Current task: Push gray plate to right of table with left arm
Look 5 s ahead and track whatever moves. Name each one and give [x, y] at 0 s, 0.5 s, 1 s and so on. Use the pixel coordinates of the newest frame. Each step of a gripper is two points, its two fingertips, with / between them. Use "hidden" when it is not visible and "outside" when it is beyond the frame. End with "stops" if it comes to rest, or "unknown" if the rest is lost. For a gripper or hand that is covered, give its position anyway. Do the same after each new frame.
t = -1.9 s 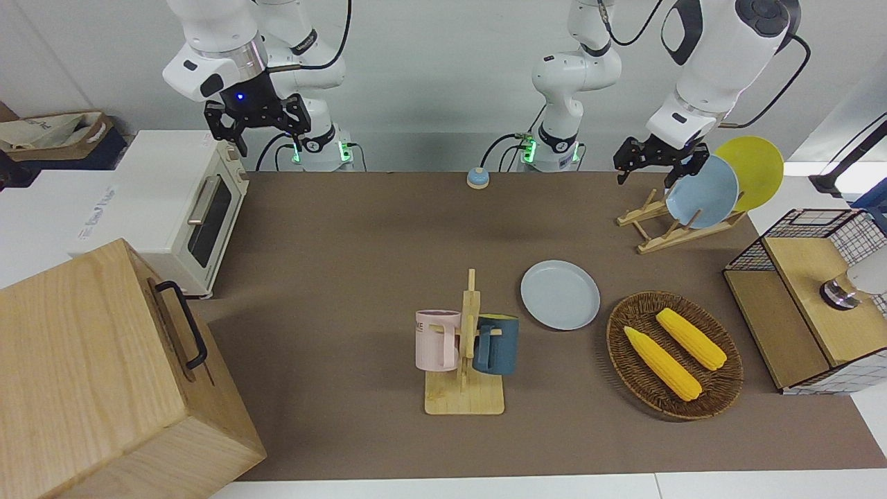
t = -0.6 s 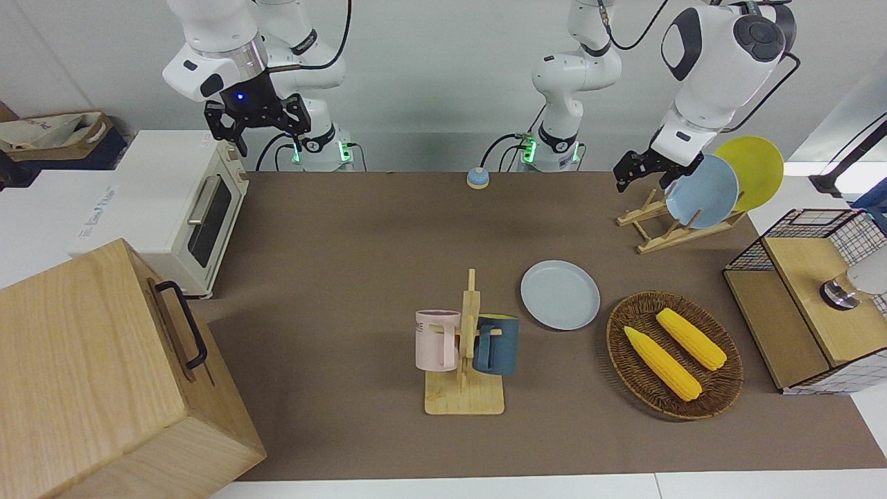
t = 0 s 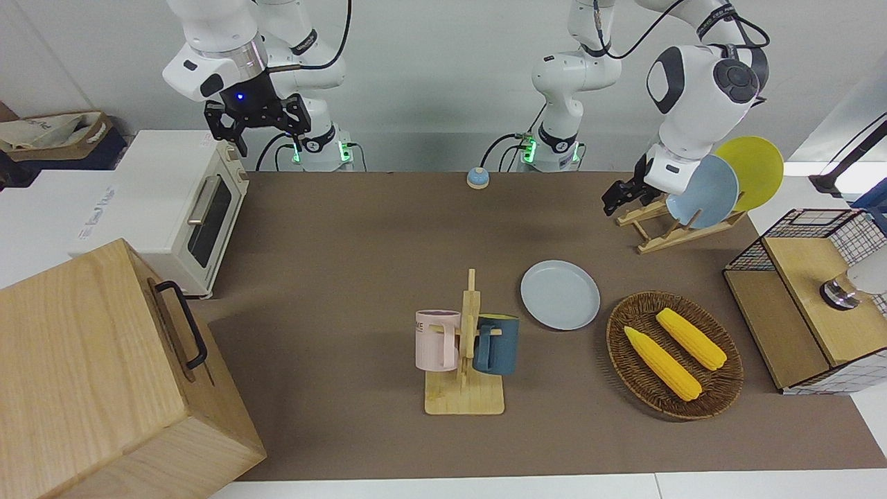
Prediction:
gray plate: [560, 294] [560, 294] [560, 294] [560, 294] [559, 291] [554, 288] [543, 286] [527, 284] [506, 281] [482, 278] [458, 276]
robot's left gripper: [608, 213]/[641, 203] [587, 239]/[615, 225] [580, 254]/[603, 239] [574, 267]/[593, 250] [569, 273]/[586, 257] [576, 268]/[577, 268] [569, 268]/[569, 267] [551, 266]/[551, 265] [526, 261]/[527, 260] [501, 258]/[502, 258] [480, 255]/[481, 255]

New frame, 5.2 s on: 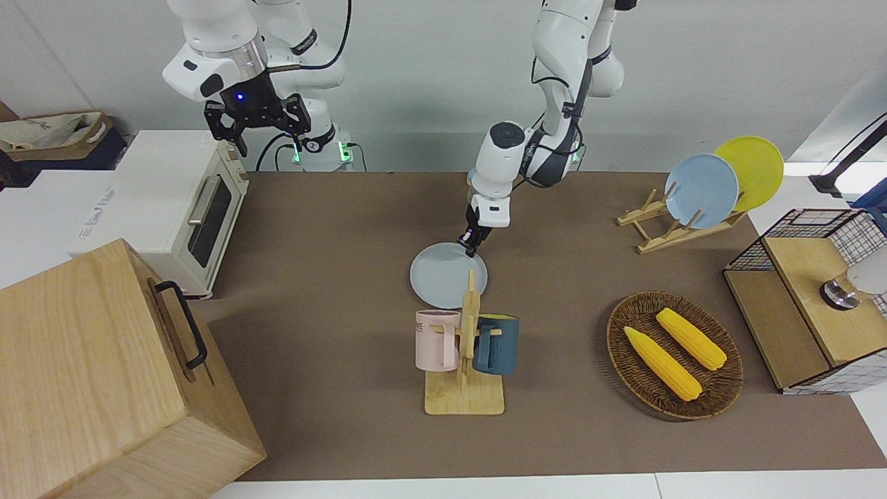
gray plate: [449, 276] [425, 275] [404, 272] [384, 268] [365, 264] [352, 259] stops
robot's left gripper: [470, 255]/[470, 255] [446, 256]/[446, 255] [422, 252]/[423, 251] [404, 249]/[404, 249] [390, 245]/[391, 245] [377, 240]/[378, 240] [372, 239]/[373, 239] [369, 242]/[374, 239] [364, 248]/[382, 235] [368, 245]/[394, 228] [396, 238]/[425, 220]

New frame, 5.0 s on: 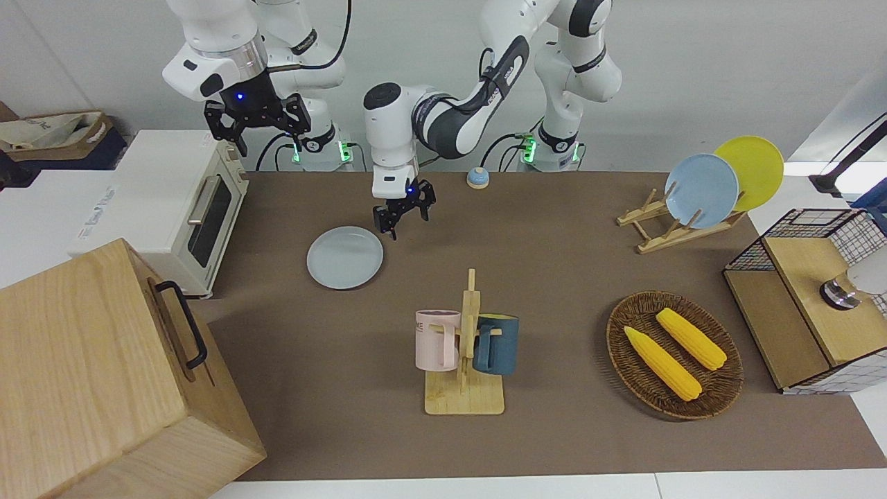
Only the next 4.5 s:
robot's left gripper: [396, 238]/[425, 220] [430, 233]/[463, 216] [479, 225]/[516, 211] [527, 213]/[568, 203] [573, 206]/[614, 199] [619, 198]/[660, 195] [655, 195]/[696, 194] [646, 197]/[689, 197] [638, 198]/[680, 199] [634, 200]/[674, 197]

